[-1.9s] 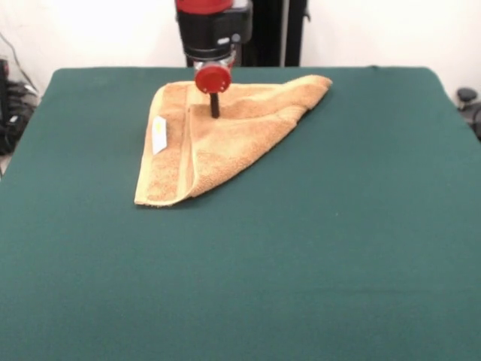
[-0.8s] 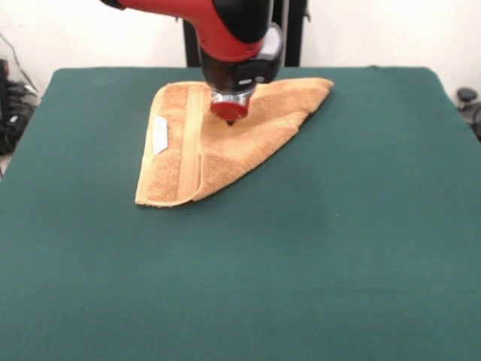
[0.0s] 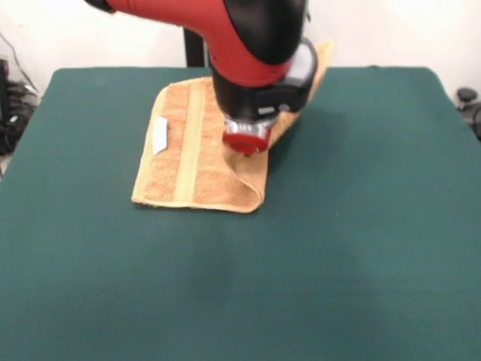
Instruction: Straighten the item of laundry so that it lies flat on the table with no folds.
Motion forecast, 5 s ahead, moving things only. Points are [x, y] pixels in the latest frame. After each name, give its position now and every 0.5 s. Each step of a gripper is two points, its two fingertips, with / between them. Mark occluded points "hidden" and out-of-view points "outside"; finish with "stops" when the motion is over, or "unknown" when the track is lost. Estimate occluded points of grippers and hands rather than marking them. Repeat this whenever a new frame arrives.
orange towel: [220, 134] [238, 154] [268, 177] [294, 196] [311, 202] [337, 214] stops
gripper: [243, 148]/[243, 148] [278, 209]/[278, 209] [335, 214]/[335, 214] [398, 202]/[398, 202] [423, 193]/[423, 193] [416, 217]/[421, 186] [420, 215]/[424, 184] [447, 148]/[452, 117] [467, 82]/[469, 52] [457, 31]/[462, 2] [426, 15]/outside

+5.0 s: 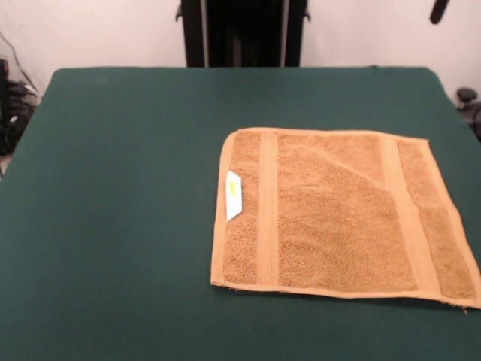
gripper: [434, 17]/outside [403, 13]/outside [366, 17]/outside [348, 28]/[353, 14] [348, 48]/[347, 37] [349, 56]/[343, 48] [356, 92]/[345, 88] [360, 142]/[347, 138] [335, 145]/[334, 145] [338, 145]/[338, 145] [352, 154]/[352, 154]

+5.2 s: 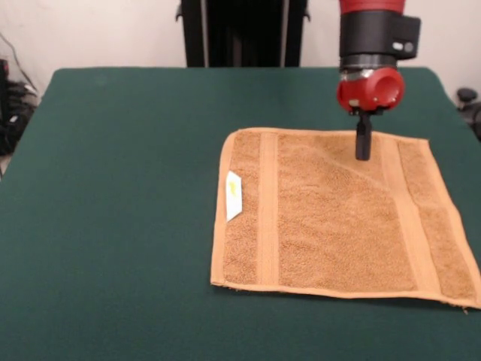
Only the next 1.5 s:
gripper: [359, 161]/[359, 161] [356, 176]/[356, 176] [346, 178]/[346, 178] [358, 176]/[358, 176]

